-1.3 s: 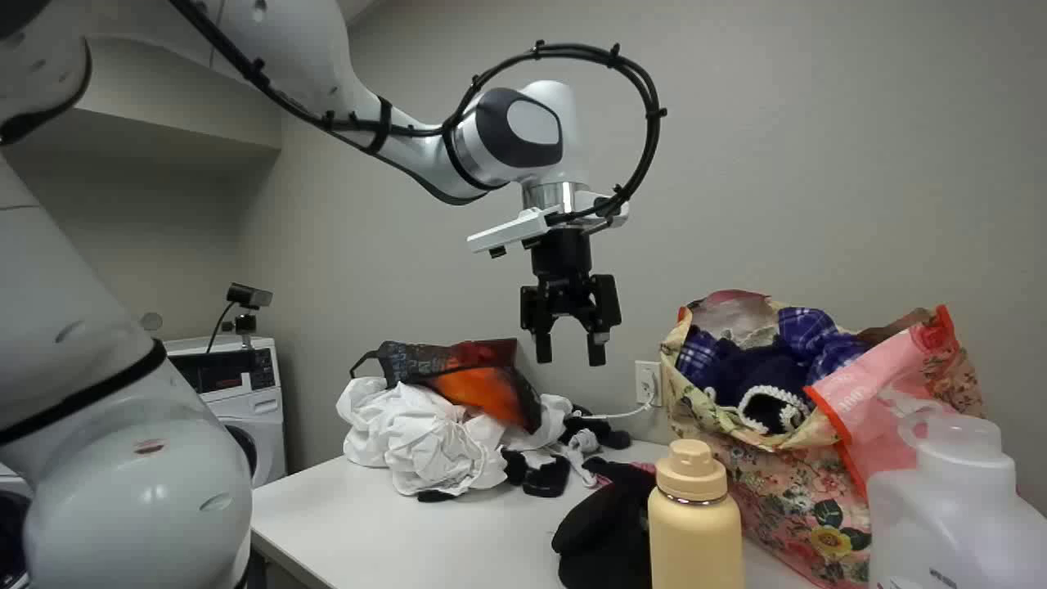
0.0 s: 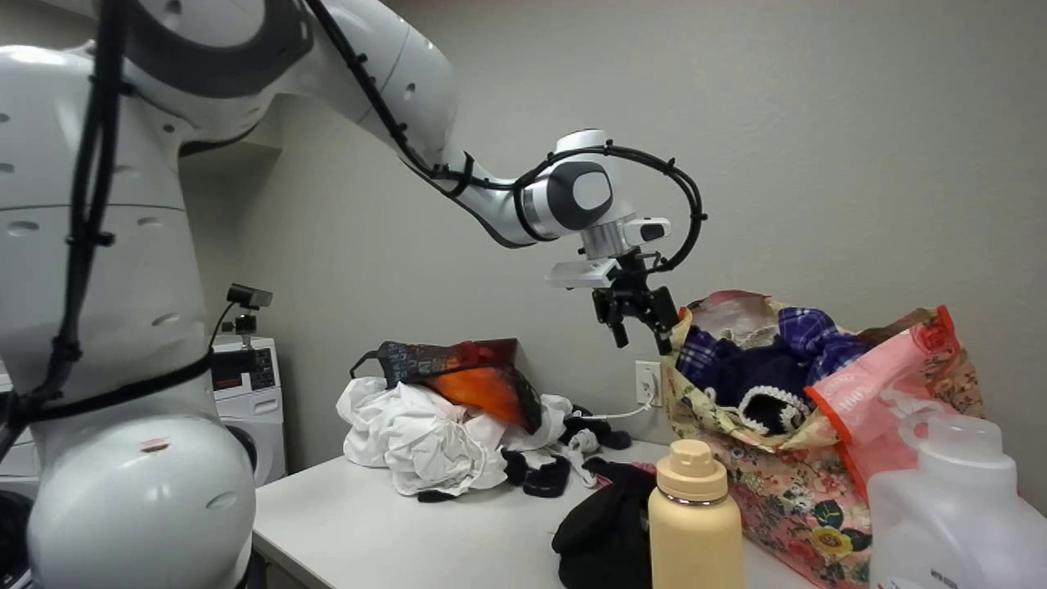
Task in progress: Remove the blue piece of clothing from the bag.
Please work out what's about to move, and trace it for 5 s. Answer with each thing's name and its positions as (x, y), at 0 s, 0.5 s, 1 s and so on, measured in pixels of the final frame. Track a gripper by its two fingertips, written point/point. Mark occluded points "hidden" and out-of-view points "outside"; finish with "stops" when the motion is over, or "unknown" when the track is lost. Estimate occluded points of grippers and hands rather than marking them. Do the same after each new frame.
navy knit sweater with white trim: (764, 398) (764, 398) (764, 398) (764, 398) (764, 402) (765, 401) (759, 378) (748, 342) (736, 298) (724, 253) (700, 229)
gripper: (666, 352)/(625, 346) (740, 344)/(699, 340) (762, 362)/(723, 357) (773, 378)/(739, 372) (785, 392)/(762, 386) (781, 396)/(775, 394) (763, 372)/(761, 371) (742, 288)/(741, 287) (723, 232)/(722, 231) (725, 120)/(725, 119) (697, 47)/(696, 46)

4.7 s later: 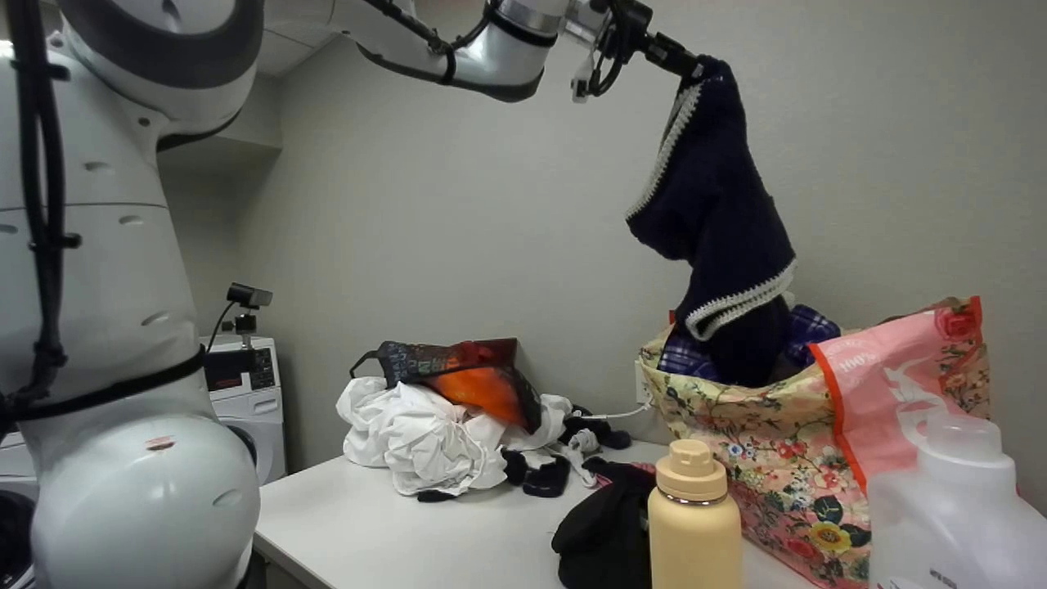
navy knit sweater with white trim: (718, 232) (684, 226) (651, 223) (620, 241) (587, 275) (557, 336) (546, 423) (537, 484) (533, 499) stops
purple plaid garment: (753, 358) (751, 366) (749, 373) (745, 375) (742, 375) stops
gripper: (714, 79)/(713, 78) (683, 24)/(682, 24) outside outside (535, 59)/(533, 61) (518, 168)/(517, 169) (523, 281)/(521, 281) (487, 374)/(486, 374) (495, 416)/(493, 415) (502, 443)/(501, 442) (520, 438)/(513, 428)

